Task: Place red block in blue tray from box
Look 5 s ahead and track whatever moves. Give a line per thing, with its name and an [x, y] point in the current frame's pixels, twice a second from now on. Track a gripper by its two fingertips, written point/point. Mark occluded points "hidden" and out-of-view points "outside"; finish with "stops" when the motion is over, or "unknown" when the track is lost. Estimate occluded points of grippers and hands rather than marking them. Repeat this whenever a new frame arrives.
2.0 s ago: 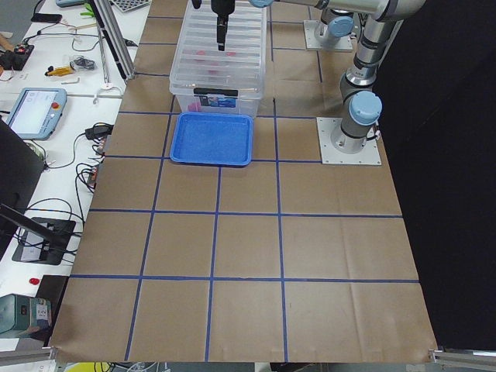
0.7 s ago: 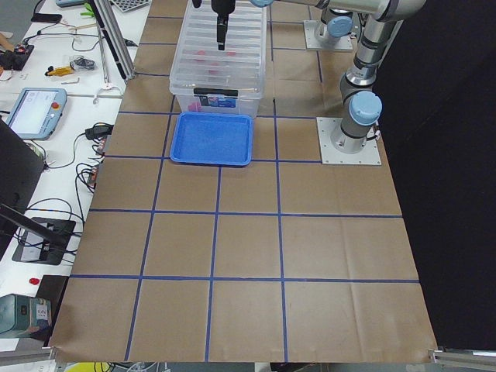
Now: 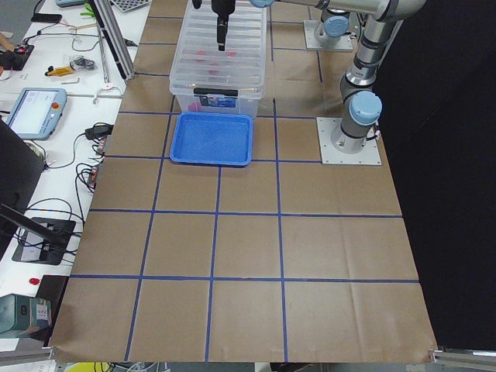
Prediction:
clear plastic box lid: [222, 43] [222, 43] [222, 42] [223, 40] [223, 36] [223, 31] [224, 27] [224, 25] [224, 23] stops
robot's left gripper: [222, 51]/[224, 35] [222, 50]/[224, 35] [222, 50]/[224, 35] [221, 50]/[224, 35] [222, 50]/[224, 35] [222, 50]/[224, 35] [222, 51]/[224, 35] [222, 50]/[224, 35] [221, 50]/[225, 34] [222, 51]/[230, 37] [219, 52]/[236, 41]
robot's right gripper: outside outside [237, 3]/outside [235, 5]/outside [234, 1]/outside outside outside outside outside outside outside

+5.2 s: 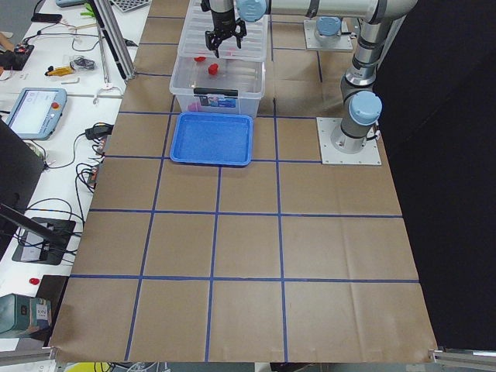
red block: hidden hidden hidden hidden hidden hidden hidden hidden hidden [217, 73] [214, 90]
robot's left gripper: [219, 56]/[238, 47] [210, 65]/[231, 62] [204, 72]/[224, 71] [205, 81]/[224, 81] [209, 91]/[228, 91] [211, 96]/[229, 95] [213, 97]/[228, 96] [216, 96]/[223, 96] [213, 87]/[220, 87] [215, 67]/[223, 66] [210, 82]/[218, 82]

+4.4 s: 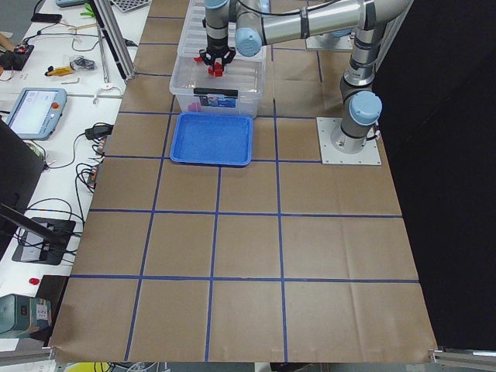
red block: [218, 70] [214, 87] [211, 104] [209, 119] [213, 131] [214, 136] stops
robot's left gripper: [215, 70]/[223, 69] [211, 77]/[219, 76] [208, 105]/[217, 104] [206, 122]/[214, 122] [210, 134]/[218, 134] [212, 138]/[220, 137] [207, 136]/[223, 135] [203, 121]/[224, 119] [200, 88]/[222, 83] [202, 59]/[223, 50] [209, 48]/[222, 35]

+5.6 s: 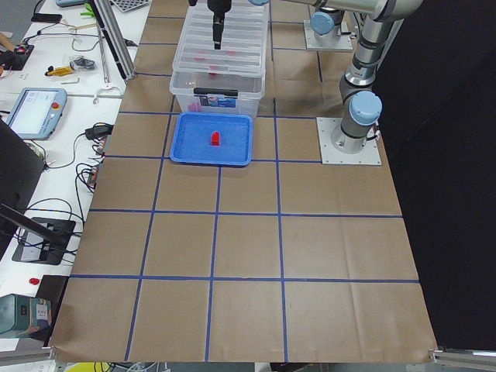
clear plastic box lid: [222, 33] [222, 33] [222, 33] [222, 35] [222, 36] [222, 39] [222, 43] stops
robot's right gripper: outside outside outside [247, 2]/outside [248, 5]/[252, 0] [247, 7]/[253, 4] [248, 10]/[254, 7] [247, 10]/[253, 6] outside outside outside

